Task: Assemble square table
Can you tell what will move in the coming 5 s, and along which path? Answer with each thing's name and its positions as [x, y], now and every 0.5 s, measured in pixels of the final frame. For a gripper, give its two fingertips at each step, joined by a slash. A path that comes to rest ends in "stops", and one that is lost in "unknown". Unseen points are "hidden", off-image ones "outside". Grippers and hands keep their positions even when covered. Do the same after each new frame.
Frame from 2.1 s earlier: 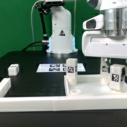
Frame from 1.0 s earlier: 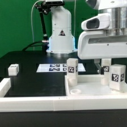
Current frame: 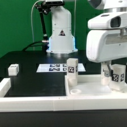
gripper: [111, 76]/outside [115, 75]/[122, 73] [114, 75]/[123, 73] [113, 75]/[124, 75] [113, 75]/[124, 75] [113, 74]/[123, 76] [116, 74]/[122, 76] [113, 72]/outside [110, 73]/outside [109, 74]/outside [107, 76]/outside

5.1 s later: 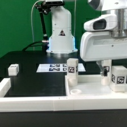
gripper: [108, 76]/outside [113, 76]/[124, 75] [113, 75]/[124, 75] [113, 75]/[124, 76] [114, 75]/[122, 77] [110, 74]/outside [107, 75]/outside [106, 76]/outside [107, 76]/outside [113, 76]/[123, 75] [113, 76]/[124, 75]

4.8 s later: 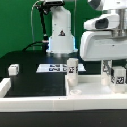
gripper: [113, 76]/[124, 75] [113, 75]/[124, 76] [114, 75]/[123, 77] [115, 75]/[122, 77] [111, 74]/outside [107, 75]/outside [109, 75]/outside [109, 76]/outside [114, 76]/[126, 74] [114, 75]/[125, 75] [113, 75]/[125, 76]

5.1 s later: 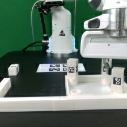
white table leg: [118, 80] [117, 80] [117, 80] [117, 80] [117, 80] [117, 80] [117, 80] [117, 80] [114, 80] [111, 80] [109, 80]
white square tabletop: [95, 86] [95, 86] [95, 86] [95, 86] [95, 86] [95, 86] [95, 86] [95, 86] [93, 85] [91, 85] [89, 85]
gripper: [113, 75]/[124, 76] [113, 75]/[124, 76] [115, 74]/[121, 76] [113, 74]/[126, 77] [109, 74]/outside [109, 75]/outside [107, 76]/outside [108, 77]/outside [113, 76]/[123, 76] [109, 76]/[120, 76] [101, 76]/[115, 77]

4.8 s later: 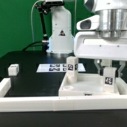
gripper: [105, 76]/[116, 77] [100, 75]/[122, 77] [99, 72]/[124, 74] [99, 70]/[125, 72] [74, 62]/[98, 62] [51, 68]/[74, 69] [30, 68]/[52, 70] [11, 66]/[32, 68] [9, 67]/[30, 68] [4, 65]/[24, 66] [3, 65]/[23, 66]

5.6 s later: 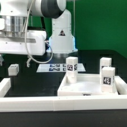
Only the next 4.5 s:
gripper: [5, 66]/[24, 67] [7, 65]/[25, 66] [5, 65]/[23, 66] [3, 67]/[21, 67] [5, 68]/[22, 68] [4, 67]/[20, 67] [4, 66]/[20, 67] [7, 68]/[23, 66] [6, 70]/[22, 68] [7, 70]/[23, 70]

